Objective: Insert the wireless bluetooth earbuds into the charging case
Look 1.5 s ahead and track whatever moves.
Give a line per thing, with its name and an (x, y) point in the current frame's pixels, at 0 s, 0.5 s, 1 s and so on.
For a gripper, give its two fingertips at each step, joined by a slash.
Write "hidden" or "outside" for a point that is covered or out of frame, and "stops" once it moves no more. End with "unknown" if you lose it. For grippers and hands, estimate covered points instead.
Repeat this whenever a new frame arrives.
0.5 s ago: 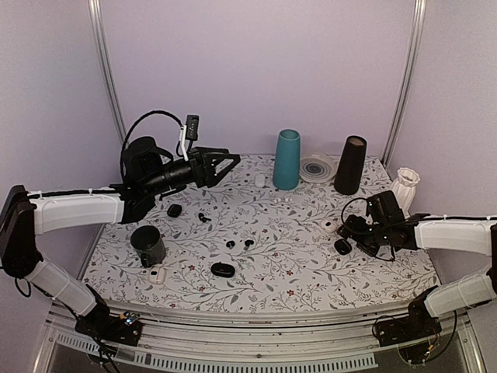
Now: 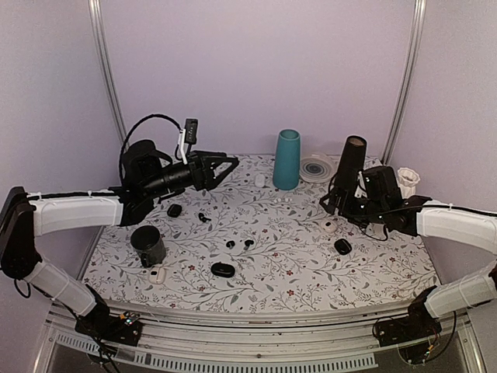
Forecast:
robot's left gripper: (225, 156)/(237, 161) (217, 155)/(232, 162) (208, 151)/(225, 159) unknown
robot's right gripper: (321, 201)/(344, 212) (306, 147)/(328, 153) (311, 127)/(332, 132) unknown

